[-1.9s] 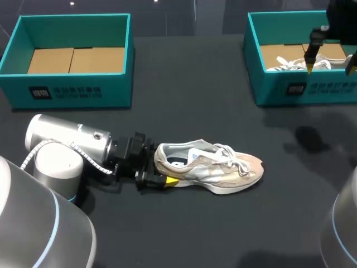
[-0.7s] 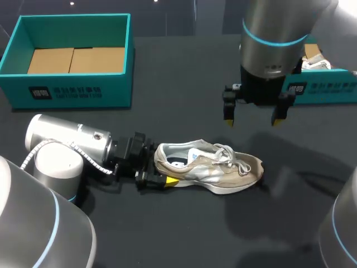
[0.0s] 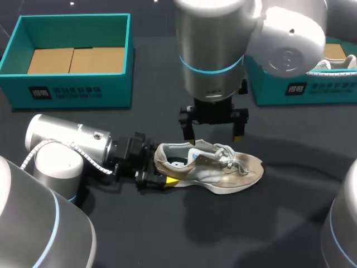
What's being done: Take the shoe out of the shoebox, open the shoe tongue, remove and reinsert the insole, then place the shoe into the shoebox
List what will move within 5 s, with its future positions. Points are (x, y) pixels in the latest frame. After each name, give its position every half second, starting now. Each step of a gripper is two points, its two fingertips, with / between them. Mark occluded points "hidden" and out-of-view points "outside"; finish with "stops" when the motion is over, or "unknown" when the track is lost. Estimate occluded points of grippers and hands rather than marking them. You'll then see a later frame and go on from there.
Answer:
robot's right gripper: (194, 144)/(230, 141) (185, 151)/(218, 149) (177, 154)/(209, 150) (180, 159)/(210, 153) (185, 163)/(214, 155) (194, 159)/(216, 153) (205, 157)/(212, 155) (207, 149)/(208, 149) (213, 149)/(214, 149) (232, 147)/(233, 147) (243, 150)/(253, 148)

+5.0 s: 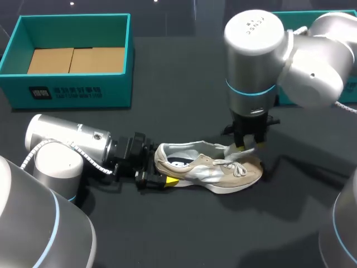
robot's right gripper: (243, 150)/(253, 148) (243, 148)/(271, 143) (227, 130)/(239, 124) (206, 136)/(206, 136) (194, 147)/(194, 147) (186, 151)/(186, 150) (185, 154)/(185, 154) (183, 159)/(183, 159) (192, 165)/(192, 165) (198, 169)/(200, 161) (199, 176)/(201, 167)

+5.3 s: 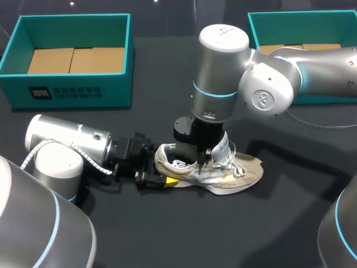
black insole with white logo: (206, 171) (206, 170) (206, 168) (203, 166) (194, 162) (186, 156) (184, 155) (182, 154) (181, 153) (178, 152) (172, 142)
robot's right gripper: (201, 175)/(201, 173) (204, 174)/(204, 173) (208, 169)/(208, 168) (201, 161)/(201, 160) (189, 159)/(188, 157) (180, 157)/(177, 149) (183, 155)/(181, 147) (179, 158)/(178, 150) (174, 157)/(174, 153) (164, 151)/(164, 150) (155, 145)/(155, 144)

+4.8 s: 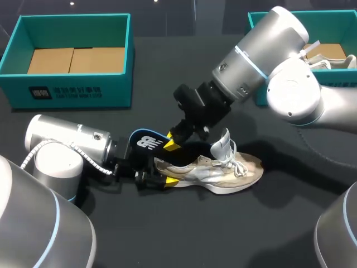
black insole with white logo: (175, 150) (168, 130) (175, 118) (200, 113) (212, 120) (223, 128) (229, 132) stops
robot's left gripper: (180, 159)/(178, 182) (180, 159)/(178, 182) (180, 159)/(178, 182) (180, 159)/(178, 182) (180, 159)/(178, 182) (180, 159)/(178, 182) (180, 159)/(178, 182) (175, 157)/(173, 182) (173, 155)/(171, 180) (170, 151)/(168, 174) (171, 150)/(168, 174)
robot's right gripper: (166, 151)/(165, 150) (155, 127)/(154, 126) (163, 114)/(163, 113) (191, 106)/(190, 105) (212, 106)/(211, 106) (219, 117)/(218, 116) (225, 120)/(225, 119) stops

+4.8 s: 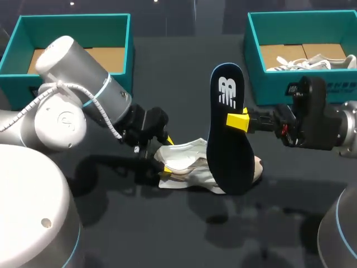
beige and white sneaker: (208, 167) (208, 167) (208, 167) (208, 167) (208, 167) (208, 167) (207, 167) (206, 166) (204, 163) (199, 158) (194, 158)
robot's left gripper: (171, 150)/(169, 173) (171, 148)/(168, 171) (172, 150)/(170, 173) (175, 145)/(172, 168) (187, 133)/(184, 157) (199, 137)/(198, 158) (200, 151)/(199, 158) (197, 156)/(197, 157) (200, 153)/(200, 154) (196, 143)/(195, 143) (197, 142)/(196, 142)

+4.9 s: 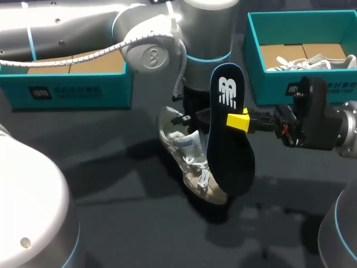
beige and white sneaker: (194, 157) (194, 163) (193, 170) (194, 174) stops
black insole with white logo: (230, 133) (230, 133) (230, 133) (230, 133) (230, 133) (230, 133) (230, 133) (230, 133) (230, 133) (231, 128) (235, 115)
robot's left gripper: (197, 142)/(196, 143) (196, 151)/(195, 151) (199, 158)/(198, 158) (200, 162)/(199, 162) (216, 157)/(200, 156) (217, 131)/(186, 137) (226, 110)/(196, 119) (216, 104)/(189, 115) (222, 76)/(202, 94) (212, 75)/(199, 96) (194, 63)/(183, 85)
robot's right gripper: (226, 121)/(226, 120) (226, 121)/(226, 120) (226, 121)/(226, 120) (226, 121)/(226, 120) (226, 121)/(226, 120) (226, 121)/(226, 120) (226, 121)/(226, 120) (226, 121)/(226, 120) (226, 121)/(226, 120) (227, 119)/(227, 118) (242, 86)/(242, 86)

